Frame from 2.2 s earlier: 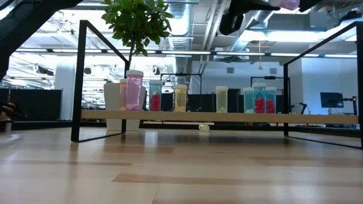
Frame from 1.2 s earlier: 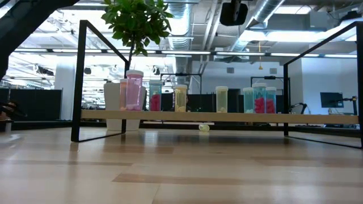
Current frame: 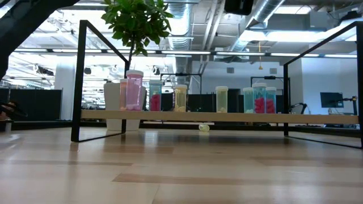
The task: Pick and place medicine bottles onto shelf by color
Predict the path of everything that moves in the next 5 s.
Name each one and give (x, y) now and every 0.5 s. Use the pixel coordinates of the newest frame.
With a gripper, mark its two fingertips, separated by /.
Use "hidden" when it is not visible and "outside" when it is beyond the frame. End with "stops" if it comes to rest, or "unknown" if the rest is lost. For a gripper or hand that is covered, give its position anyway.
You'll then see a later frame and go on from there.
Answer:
robot's left gripper: outside outside outside outside outside outside outside outside outside outside (212, 47)/(220, 39)

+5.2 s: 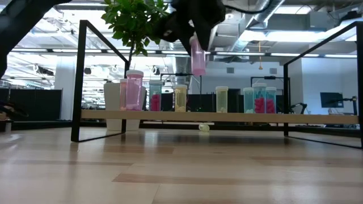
pink pill bottle: (197, 55) (191, 67) (185, 80) (179, 92) (181, 92) stops
robot's left gripper: (193, 55)/(202, 50) (176, 72)/(185, 70) (171, 92)/(179, 92) (173, 92)/(182, 92) (168, 93)/(183, 93) (180, 65)/(195, 61) (202, 26)/(217, 17) outside outside outside outside
robot's right gripper: outside outside outside outside outside outside outside (260, 4)/(267, 11) (218, 61)/(229, 66) (197, 102)/(210, 107) (196, 124)/(210, 128)

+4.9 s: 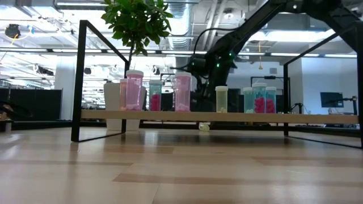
robot's right gripper: (196, 121)/(210, 125) (200, 124)/(211, 126) (207, 127)/(214, 128) (213, 117)/(219, 118) (225, 37)/(227, 41) outside outside outside outside outside outside

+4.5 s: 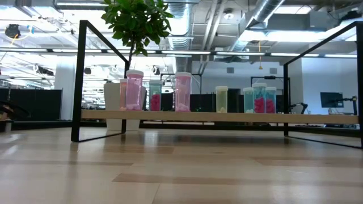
tall yellow pill bottle: hidden hidden (251, 8) (227, 46) (195, 79) (183, 84) (177, 88) (171, 92) (168, 95) stops
small yellow pill bottle: (180, 99) (180, 99) (180, 99) (180, 99) (180, 99) (180, 99) (180, 99) (166, 99) (155, 99) stops
teal bottle with pink pills: (155, 96) (155, 96) (155, 96) (155, 96) (155, 96) (155, 96) (155, 96) (149, 95) (140, 95) (137, 95) (137, 95)
robot's left gripper: outside outside outside (222, 44)/(231, 33) (190, 77)/(197, 71) (177, 81)/(183, 75) (172, 84)/(175, 80) (170, 86)/(173, 82) (164, 94)/(166, 91) (162, 95)/(164, 92) (163, 82)/(167, 78)

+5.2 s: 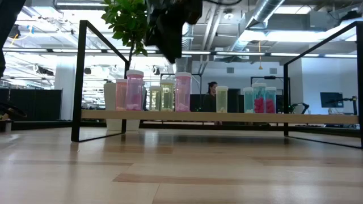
robot's left gripper: (172, 67)/(176, 62) (188, 41)/(195, 35) (186, 40)/(194, 35) (190, 31)/(201, 24) outside outside outside outside outside outside outside

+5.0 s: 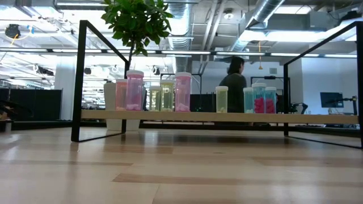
wide amber pill bottle: hidden hidden hidden hidden hidden (313, 74) (289, 87) (271, 91) (255, 92) (243, 94) (236, 95)
robot's right gripper: outside outside outside outside outside/(352, 11) (327, 58)/(308, 67) (306, 77)/(287, 81) (280, 78)/(266, 84) (260, 76)/(251, 83) (241, 86)/(237, 92) (233, 82)/(230, 89)

